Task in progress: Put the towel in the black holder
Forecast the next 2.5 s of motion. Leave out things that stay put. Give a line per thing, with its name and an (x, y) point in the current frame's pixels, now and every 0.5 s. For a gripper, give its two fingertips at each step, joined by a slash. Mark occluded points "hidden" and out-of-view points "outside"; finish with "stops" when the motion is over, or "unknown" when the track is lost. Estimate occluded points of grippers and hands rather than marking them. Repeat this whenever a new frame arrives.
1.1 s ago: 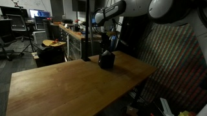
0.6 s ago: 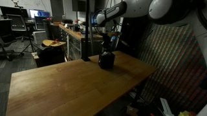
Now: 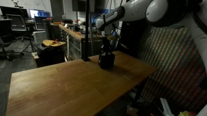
gripper: (107, 55)/(107, 55) (108, 57)/(108, 58) (109, 51)/(105, 53) (110, 46)/(103, 48) stops

